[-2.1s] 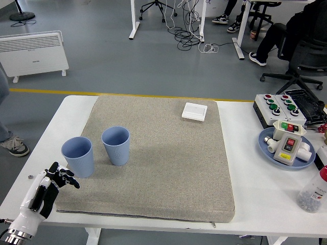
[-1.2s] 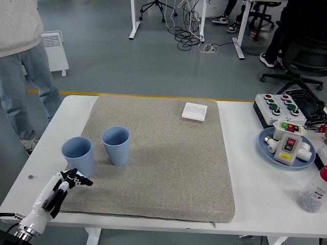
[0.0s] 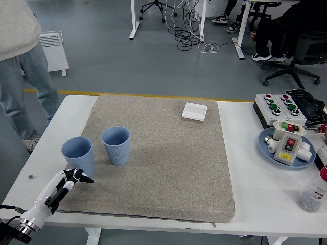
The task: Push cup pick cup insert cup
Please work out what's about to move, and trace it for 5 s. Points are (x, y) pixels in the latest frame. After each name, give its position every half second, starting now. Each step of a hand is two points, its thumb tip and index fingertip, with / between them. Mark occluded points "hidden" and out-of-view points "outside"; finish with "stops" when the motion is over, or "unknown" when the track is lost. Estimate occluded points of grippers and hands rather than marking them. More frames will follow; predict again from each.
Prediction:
blue ribbed cup: (79, 157) (79, 157) (80, 155) (80, 153) (81, 151) (81, 149) (82, 146) (83, 142) (83, 139) (83, 137) (84, 135)
white and black robot hand: (81, 170)/(92, 182) (82, 169)/(92, 180) (83, 166)/(93, 177) (86, 164)/(96, 175) (89, 162)/(98, 173) (91, 161)/(98, 172) (92, 157)/(98, 168) (92, 152)/(98, 163) (94, 147)/(100, 157) (95, 145)/(99, 155) (95, 142)/(99, 153)

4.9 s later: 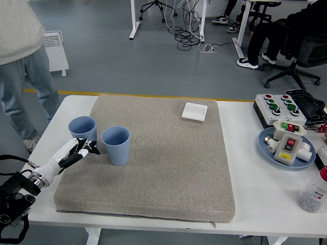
blue ribbed cup: (117, 145) (117, 145) (117, 145) (117, 145) (117, 145) (117, 145) (116, 145) (116, 146) (118, 147) (116, 135) (100, 105)
white and black robot hand: (95, 142)/(99, 153) (93, 143)/(97, 154) (81, 134)/(88, 145) (60, 104)/(72, 110) (111, 118)/(114, 98) (130, 150)/(131, 117) (133, 159)/(138, 125) (122, 161)/(134, 128) (121, 159)/(134, 134) (120, 145)/(132, 122) (106, 114)/(113, 89)

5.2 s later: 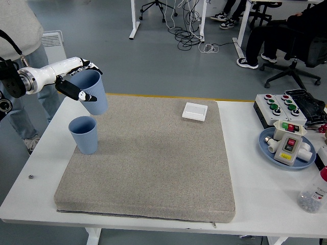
blue ribbed cup: (90, 91) (80, 101) (78, 109) (76, 112) (78, 120) (82, 130) stops
white and black robot hand: (96, 100)/(102, 73) (87, 109)/(93, 84) (85, 117)/(91, 92) (84, 119)/(88, 96) (89, 111)/(89, 86) (96, 102)/(89, 75) (92, 32)/(88, 20) (55, 11)/(67, 20) (0, 18)/(7, 9) (0, 63)/(0, 53) (0, 94)/(0, 86)

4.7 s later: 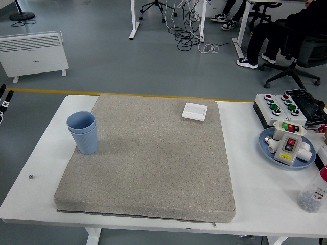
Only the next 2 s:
white and black robot hand: (0, 83)/(0, 72) (0, 102)/(0, 94) (0, 101)/(0, 95) (0, 105)/(0, 100) (0, 111)/(0, 106)

